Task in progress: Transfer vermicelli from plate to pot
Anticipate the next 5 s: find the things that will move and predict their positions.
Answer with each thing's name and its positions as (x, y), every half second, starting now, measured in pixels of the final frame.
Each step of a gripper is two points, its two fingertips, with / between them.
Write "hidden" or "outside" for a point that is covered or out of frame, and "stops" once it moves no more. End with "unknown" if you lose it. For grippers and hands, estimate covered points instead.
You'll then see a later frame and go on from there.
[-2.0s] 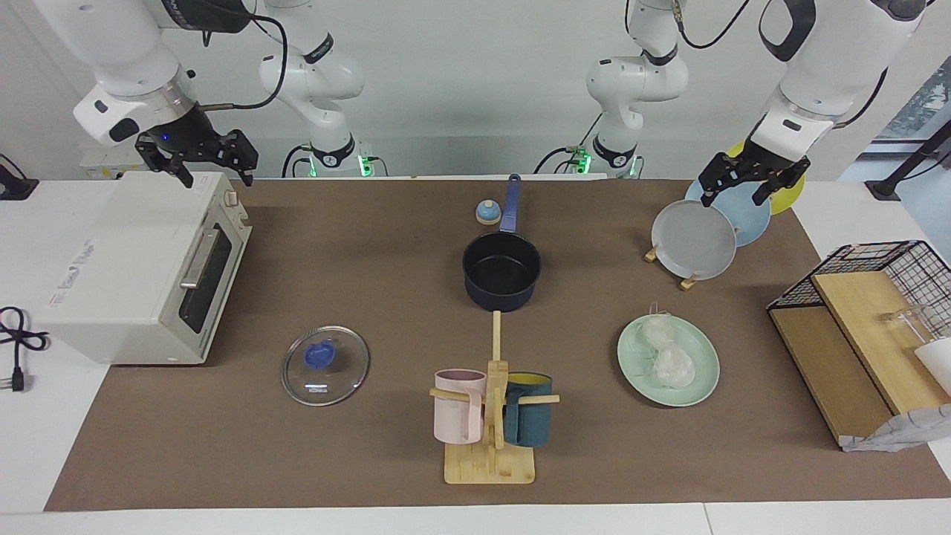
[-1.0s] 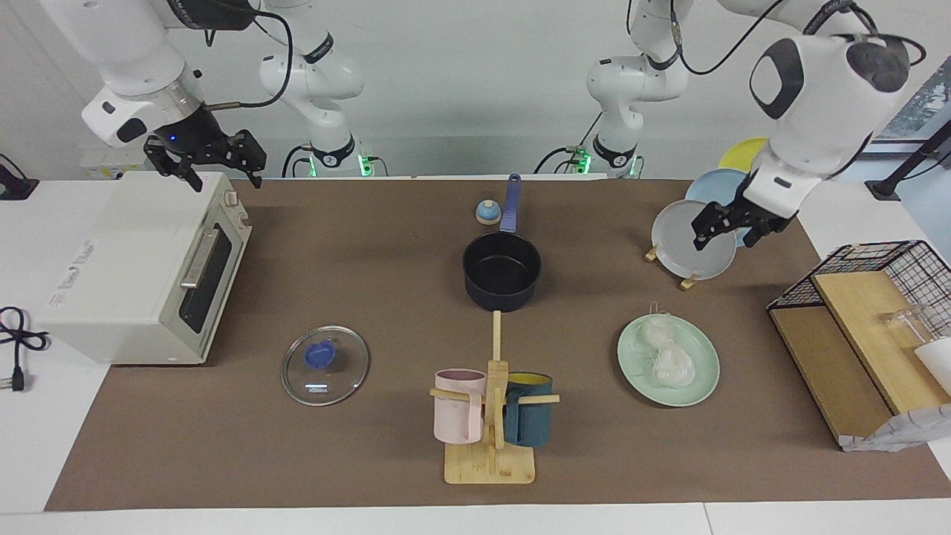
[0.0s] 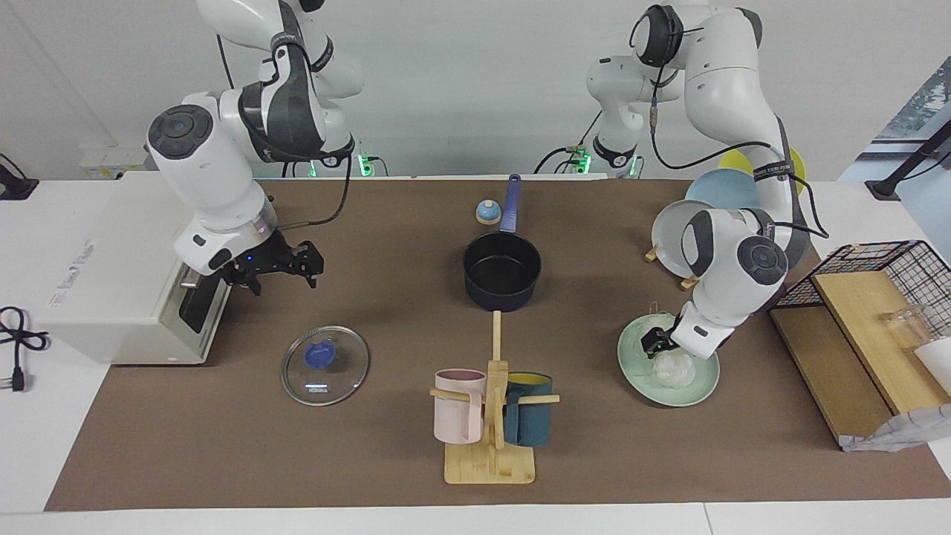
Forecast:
white vermicelli bundle: (667, 352) (667, 352) (670, 354) (665, 300) (621, 280) (567, 268) (512, 257) (499, 275) stops
glass lid with blue knob: (325, 364) (325, 364) (325, 364) (325, 364) (325, 364) (325, 364) (325, 364) (326, 364) (327, 364) (329, 360) (341, 336)
robot's left gripper: (654, 356)/(695, 352) (654, 357)/(689, 354) (666, 357)/(678, 357) (649, 266)/(660, 265) (529, 222)/(541, 220) (508, 241)/(518, 240) (498, 262)/(508, 260) (491, 278)/(500, 276) (494, 281)/(503, 279) (498, 284)/(507, 282) (536, 239)/(577, 233)
robot's right gripper: (260, 290)/(311, 283) (274, 315)/(323, 308) (284, 338)/(331, 331) (296, 352)/(341, 345) (301, 357)/(346, 350) (302, 359)/(346, 350) (304, 360)/(344, 352) (304, 360)/(343, 352) (307, 361)/(339, 353) (307, 360)/(339, 352) (308, 341)/(340, 332)

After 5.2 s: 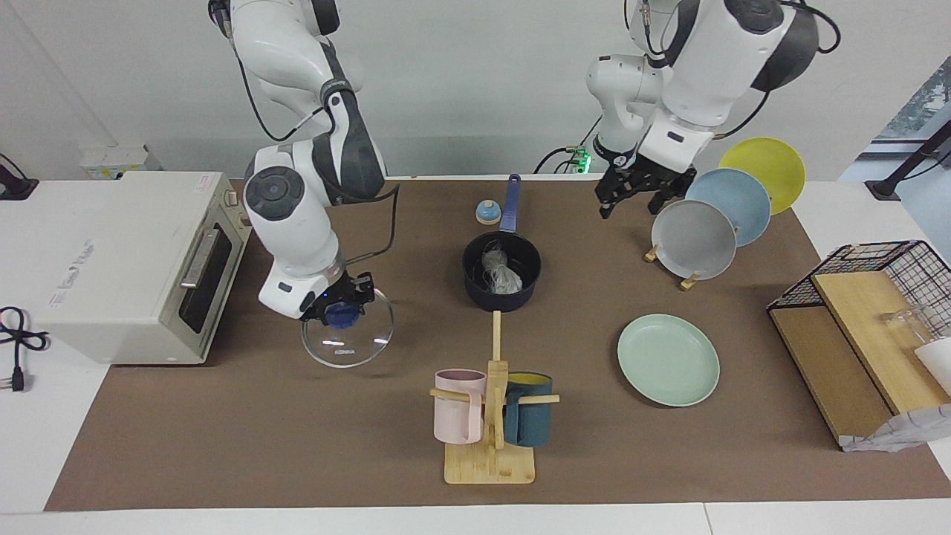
glass lid with blue knob: (346, 325) (421, 282) (485, 262) (504, 259) stops
robot's left gripper: (597, 219)/(641, 214) (685, 217)/(731, 215) (687, 217)/(734, 215) (689, 210)/(737, 208) stops
robot's right gripper: (326, 323)/(359, 313) (403, 272)/(436, 268) (476, 248)/(507, 248) (491, 246)/(520, 246) (490, 249)/(518, 249) (489, 251)/(517, 251) (490, 252)/(519, 252) (490, 252)/(518, 253) (489, 255)/(521, 255) (484, 248)/(526, 249) (453, 236)/(499, 238)

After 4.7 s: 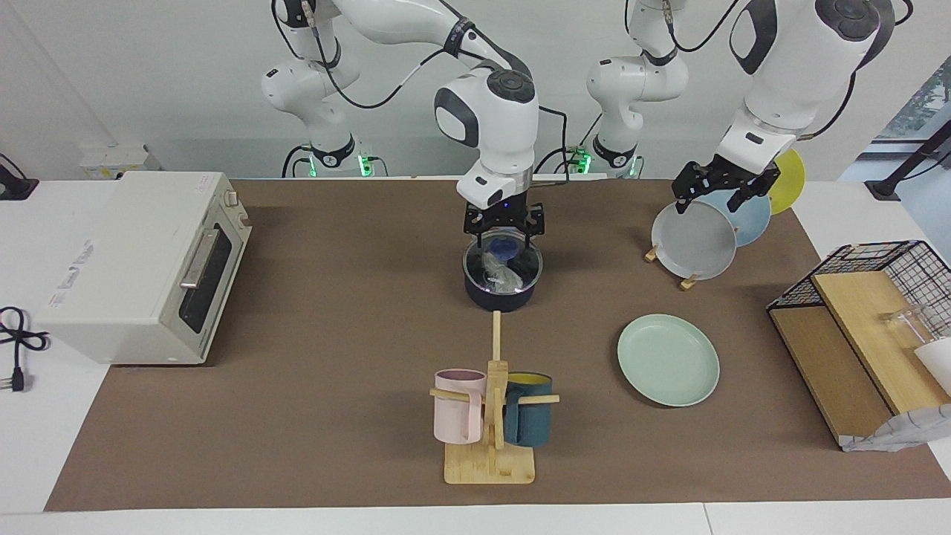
robot's right gripper: (480, 245)/(523, 246) (420, 227)/(468, 230) (295, 184)/(349, 184) (223, 164)/(279, 162) (213, 171)/(269, 168) (214, 172)/(270, 170) (216, 172)/(271, 169) (212, 176)/(266, 174) (213, 191)/(267, 190) (201, 184)/(256, 183) (199, 183)/(253, 183)

